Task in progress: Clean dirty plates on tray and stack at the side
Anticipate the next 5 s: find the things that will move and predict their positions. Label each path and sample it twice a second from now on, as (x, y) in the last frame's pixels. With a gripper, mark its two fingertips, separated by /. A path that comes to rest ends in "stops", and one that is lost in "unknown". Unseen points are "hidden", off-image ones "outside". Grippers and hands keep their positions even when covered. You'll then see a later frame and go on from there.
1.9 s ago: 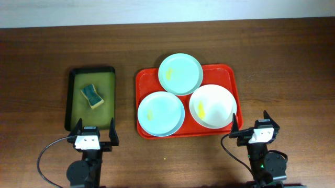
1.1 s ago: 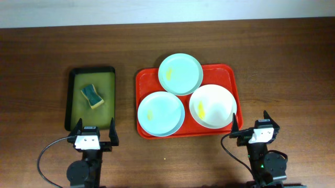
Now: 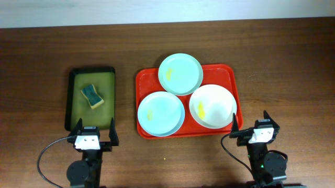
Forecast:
green and yellow sponge: (92, 97) (92, 97) (92, 97) (92, 97) hidden (92, 97) (92, 97) (92, 96) (91, 94) (90, 92) (88, 91)
robot's left gripper: (83, 119)/(112, 119) (83, 119)/(112, 119) (105, 129)/(137, 151) (100, 94)/(129, 113) (84, 91)/(111, 90) (77, 93)/(103, 92) (74, 91)/(97, 81) (86, 98)/(101, 90) (93, 94)/(94, 94) (86, 69)/(86, 69) (94, 101)/(95, 101)

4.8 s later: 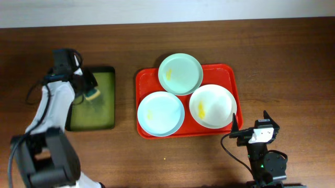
green and yellow sponge: (89, 90) (86, 92) (84, 94) (117, 105) (147, 110) (146, 112) (146, 112) (146, 112) (148, 111) stops
robot's left gripper: (89, 86)/(89, 86) (82, 81)/(82, 80) (85, 89)/(85, 89) (128, 99)/(128, 99) (150, 104)/(150, 104) (149, 106)/(149, 106) (149, 106)/(149, 106) (149, 106)/(149, 106) (150, 105)/(150, 105) stops
robot's right gripper: (235, 114)/(263, 111) (235, 114)/(263, 111) (234, 114)/(263, 111) (234, 114)/(263, 111) (235, 114)/(263, 111) (234, 144)/(262, 117) (216, 111)/(233, 102) (187, 110)/(197, 108) (178, 105)/(189, 103) (176, 106)/(184, 105) (180, 109)/(184, 109)

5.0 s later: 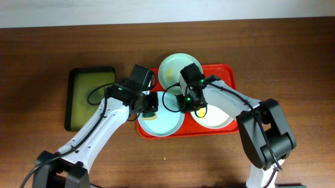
green and yellow sponge: (149, 110) (152, 111) (155, 111) (154, 112) (157, 114) (155, 114) (154, 115) (156, 115) (154, 114) (160, 113) (157, 114)
robot's left gripper: (151, 104)/(151, 104) (159, 108)/(159, 108) (153, 106)/(153, 106) (144, 107)/(144, 107) (161, 114)/(161, 114) (143, 111)/(143, 111) (155, 112)/(155, 112) (157, 111)/(157, 111) (151, 109)/(151, 109) (163, 106)/(163, 106) (151, 115)/(151, 115)

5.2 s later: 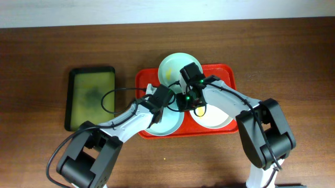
green and yellow sponge: (153, 116) (161, 114) (148, 110) (128, 110) (101, 113) (100, 113) (99, 114) (99, 113) stops
light blue plate: (161, 113) (161, 113) (161, 113) (162, 106) (165, 91) (168, 89) (171, 86) (237, 72) (263, 72) (262, 75) (263, 75)
robot's left gripper: (146, 111)/(146, 111) (163, 111)/(164, 111) (143, 112)/(143, 112) (127, 100)/(127, 100) (101, 106)/(101, 106) (98, 107)/(99, 107) (98, 107)/(98, 107) (98, 107)/(98, 107) (98, 105)/(98, 105) stops
robot's right gripper: (181, 107)/(181, 107) (181, 107)/(181, 107) (181, 107)/(181, 107) (184, 96)/(184, 96) (182, 77)/(182, 77) (170, 66)/(170, 66) (191, 74)/(191, 74) (267, 69)/(267, 69) (283, 85)/(283, 86) (255, 46)/(267, 55) (198, 70)/(207, 70)

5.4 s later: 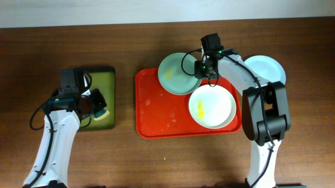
green and yellow sponge: (99, 111) (119, 99) (138, 100) (146, 103) (150, 103) (155, 104) stops
pale green plate: (180, 74) (172, 87) (159, 99) (155, 105) (160, 107) stops
robot's left gripper: (98, 104)/(98, 104) (116, 94)/(116, 94) (145, 92)/(145, 92) (147, 99)/(147, 99) (152, 98)/(153, 98) (154, 100)/(163, 98) (150, 98)/(160, 97) (153, 101)/(160, 100) (153, 102)/(161, 101) (153, 100)/(158, 99) (154, 99)/(157, 99)
robot's right gripper: (199, 73)/(203, 73) (190, 87)/(190, 87) (179, 100)/(179, 100) (174, 101)/(174, 101) (182, 103)/(182, 103) stops

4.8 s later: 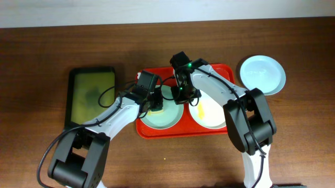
green and yellow sponge: (155, 104) (155, 104) (155, 104) (157, 107) (159, 106) (160, 103) (149, 105) (154, 109) (145, 104) (127, 96) (114, 98)
pale green plate: (161, 107) (161, 107) (161, 107) (160, 107) (160, 106) (159, 106) (159, 106) (159, 106) (159, 106) (169, 85) (173, 69)
robot's left gripper: (154, 99)/(158, 99) (156, 99)/(157, 99) (156, 101)/(156, 101) (162, 103)/(162, 103) (139, 106)/(139, 106) (160, 100)/(160, 100) (150, 98)/(150, 98) (152, 108)/(152, 108) (141, 102)/(141, 102) (123, 95)/(123, 95) (113, 96)/(113, 96)
robot's right gripper: (181, 102)/(181, 102) (181, 102)/(181, 102) (181, 102)/(181, 102) (181, 101)/(181, 101) (180, 101)/(180, 101) (180, 101)/(180, 101) (180, 101)/(180, 101) (180, 101)/(180, 101) (180, 101)/(180, 101) (192, 74)/(192, 74) (181, 57)/(181, 57)

